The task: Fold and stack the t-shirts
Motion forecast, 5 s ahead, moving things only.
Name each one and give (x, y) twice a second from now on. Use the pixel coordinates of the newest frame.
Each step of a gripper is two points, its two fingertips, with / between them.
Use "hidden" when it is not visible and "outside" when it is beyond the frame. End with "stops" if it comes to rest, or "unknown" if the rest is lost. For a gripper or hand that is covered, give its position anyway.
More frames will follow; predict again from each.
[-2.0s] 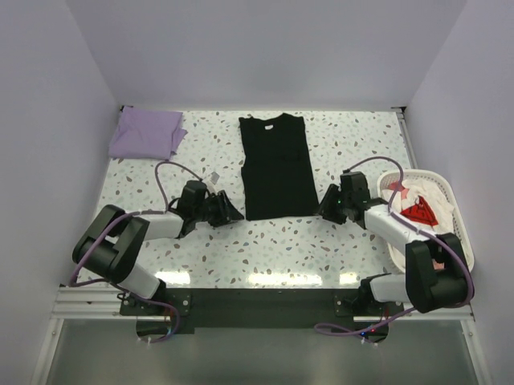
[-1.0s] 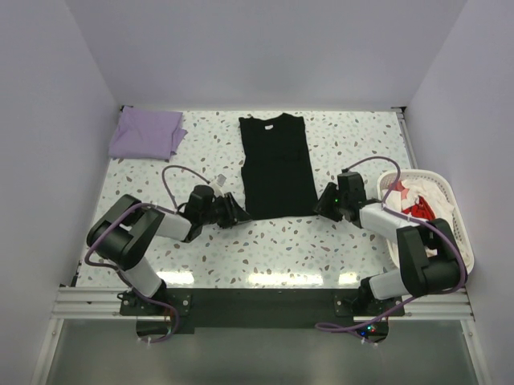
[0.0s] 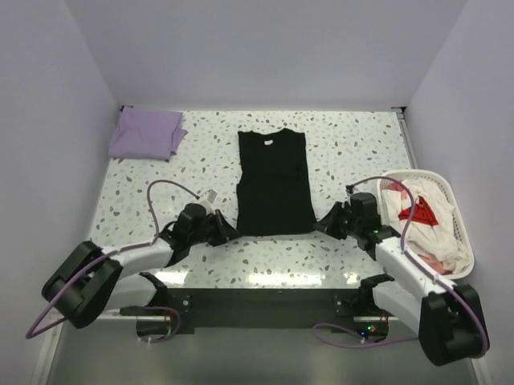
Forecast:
black t-shirt: (275, 184) (276, 203) (276, 190) (275, 177) (277, 168) (278, 158) (276, 174) (275, 190) (274, 204) (273, 213) (272, 220)
robot's left gripper: (241, 234)/(241, 234) (234, 248)/(234, 248) (243, 206)/(243, 206) (251, 156)/(251, 156) (257, 131)/(257, 131) (241, 132)/(247, 126) (239, 153)/(251, 147) (250, 178)/(255, 176) (244, 223)/(248, 222) (229, 211)/(239, 209) (230, 199)/(238, 197)
robot's right gripper: (314, 227)/(315, 227) (317, 247)/(317, 248) (312, 211)/(312, 211) (305, 161)/(305, 161) (305, 142)/(306, 142) (310, 135)/(321, 146) (292, 162)/(310, 170) (292, 175)/(306, 180) (289, 223)/(305, 225) (297, 207)/(311, 209) (301, 199)/(313, 202)

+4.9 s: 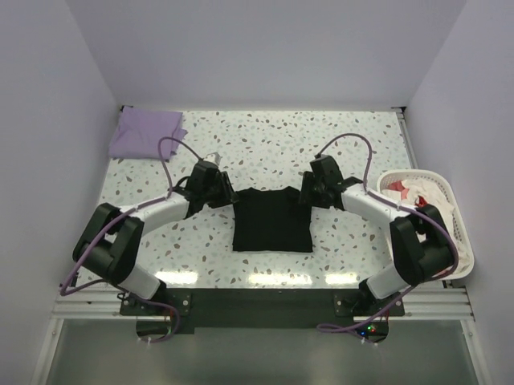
robot's left gripper: (229, 200)/(238, 198) (234, 191)/(241, 189) (234, 191)/(240, 189) (238, 190)/(238, 190) (236, 184)/(236, 184) (223, 177)/(233, 173) (253, 202)/(253, 202) (245, 207)/(246, 207) (233, 200)/(243, 198) (230, 214)/(249, 210) (241, 210)/(252, 209)
robot's right gripper: (300, 201)/(312, 203) (301, 196)/(310, 198) (299, 195)/(306, 198) (303, 195)/(303, 195) (314, 188)/(314, 188) (309, 177)/(322, 181) (290, 210)/(299, 212) (300, 217)/(308, 219) (279, 223)/(288, 223) (275, 234)/(284, 233) (278, 227)/(289, 226)

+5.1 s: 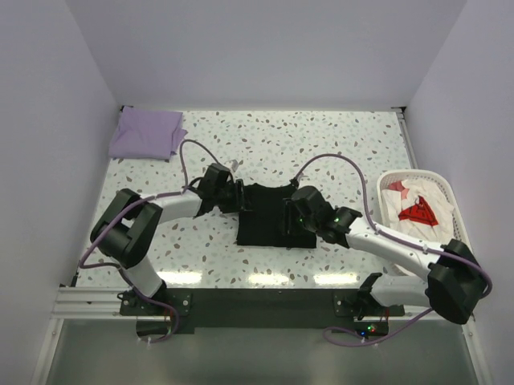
black t-shirt: (276, 216) (262, 204) (223, 173) (195, 144) (181, 129) (172, 121) (165, 114) (157, 107) (151, 116) (144, 128) (144, 128)
robot's left gripper: (243, 210)/(251, 209) (242, 196)/(242, 196) (194, 158)/(194, 158) (171, 124)/(171, 124) (162, 104)/(162, 104) (159, 96)/(159, 96) (155, 87)/(155, 87) (149, 83)/(149, 83) (130, 88)/(135, 89) (108, 98)/(134, 96) (144, 124)/(171, 115)
robot's right gripper: (279, 226)/(289, 225) (282, 223)/(293, 222) (291, 225)/(302, 224) (291, 223)/(302, 221) (287, 221)/(298, 219) (286, 219)/(297, 218) (286, 219)/(297, 217) (286, 219)/(297, 218) (284, 221)/(294, 219) (281, 219)/(292, 217) (283, 214)/(294, 212)

